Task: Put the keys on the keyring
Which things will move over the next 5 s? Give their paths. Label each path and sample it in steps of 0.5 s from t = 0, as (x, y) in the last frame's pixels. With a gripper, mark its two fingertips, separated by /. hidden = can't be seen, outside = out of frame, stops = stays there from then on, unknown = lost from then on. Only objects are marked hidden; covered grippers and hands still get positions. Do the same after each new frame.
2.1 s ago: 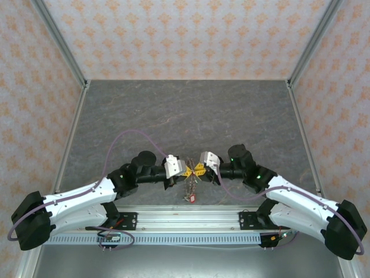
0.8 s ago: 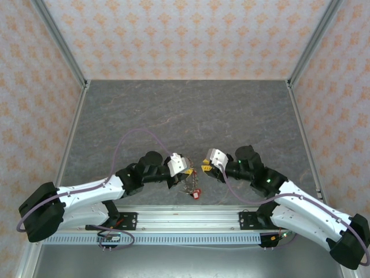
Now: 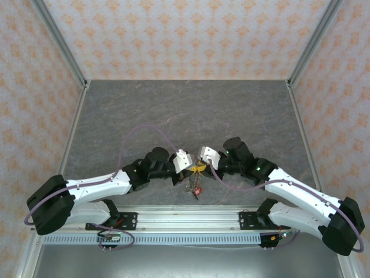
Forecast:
metal keyring disc with tagged keys: (195, 175) (195, 174) (195, 173) (196, 172) (197, 170) stops
robot's left gripper: (197, 168)/(197, 168) (196, 167)/(196, 167) (197, 166)/(197, 166) (197, 164)/(197, 164) (197, 163)/(197, 163) (196, 164)/(196, 164) (195, 159)/(196, 162) (193, 160)/(194, 163) (195, 162)/(195, 162) stops

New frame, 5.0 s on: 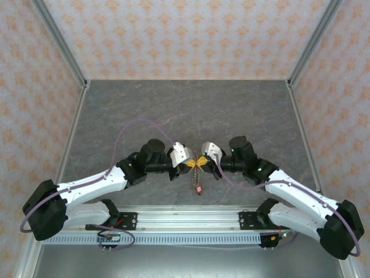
robot's right gripper: (198, 163)/(198, 163) (199, 162)/(199, 162) (199, 163)/(199, 163) (200, 159)/(200, 159) (199, 158)/(199, 156) (199, 158)/(200, 155) (197, 157)/(198, 155) (198, 161)/(199, 158) (197, 161)/(197, 161) stops

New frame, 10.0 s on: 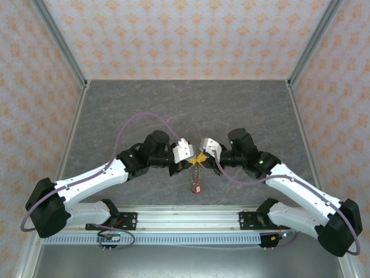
metal keyring disc with tagged keys: (196, 167) (195, 168) (194, 169) (191, 169) (184, 168) (180, 172) (184, 173) (189, 175) stops
robot's left gripper: (195, 161)/(195, 161) (194, 162)/(194, 162) (195, 161)/(195, 161) (189, 160)/(189, 160) (181, 159)/(181, 159) (183, 160)/(183, 160) (197, 166)/(197, 166) (204, 169)/(204, 169) (203, 163)/(205, 167) (160, 134)/(173, 143) (123, 135)/(147, 137)
robot's right gripper: (198, 159)/(198, 159) (197, 162)/(198, 159) (197, 161)/(197, 160) (206, 153)/(209, 149) (211, 145)/(215, 141) (214, 145)/(219, 141) (222, 143)/(228, 140) (223, 143)/(229, 141) (228, 142)/(238, 139) (237, 135)/(251, 133) (250, 132)/(268, 134)

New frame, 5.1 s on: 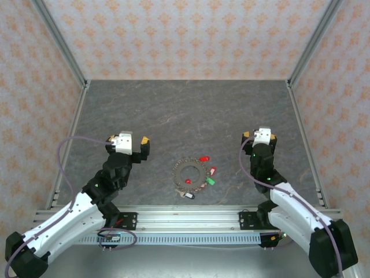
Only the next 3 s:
robot's left gripper: (119, 135)/(143, 137) (103, 141)/(127, 138) (104, 143)/(127, 141) (106, 137)/(129, 135) (117, 131)/(137, 132) (114, 129)/(134, 129) (114, 129)/(134, 129)
robot's right gripper: (249, 133)/(268, 135) (246, 136)/(263, 136) (245, 131)/(262, 131) (250, 125)/(270, 130) stops

